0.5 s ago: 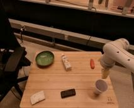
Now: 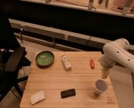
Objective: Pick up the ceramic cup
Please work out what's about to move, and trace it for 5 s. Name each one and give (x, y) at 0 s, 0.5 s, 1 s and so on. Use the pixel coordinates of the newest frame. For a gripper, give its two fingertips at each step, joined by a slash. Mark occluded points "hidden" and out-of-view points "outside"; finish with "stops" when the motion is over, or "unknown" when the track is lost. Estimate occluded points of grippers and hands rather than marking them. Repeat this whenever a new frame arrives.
robot's right gripper: (103, 78)/(99, 63) (103, 78)/(99, 63) (103, 78)/(99, 63) (103, 78)/(99, 63) (103, 80)/(99, 65) (102, 81)/(98, 65) (101, 82)/(97, 67) (100, 83)/(96, 68) (100, 84)/(96, 69) stops

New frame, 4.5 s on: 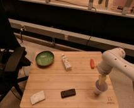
white ceramic cup: (101, 87) (101, 87) (101, 87) (101, 87) (101, 87) (101, 87) (101, 87) (101, 87) (101, 86) (100, 83) (99, 79)
robot's right gripper: (100, 84)/(95, 69) (100, 84)/(95, 70) (100, 85)/(95, 70) (100, 85)/(95, 70) (100, 85)/(95, 70) (100, 85)/(96, 70) (100, 85)/(96, 70) (100, 86)/(96, 72) (99, 83)/(96, 76) (98, 80)/(97, 79) (97, 75)/(96, 74)

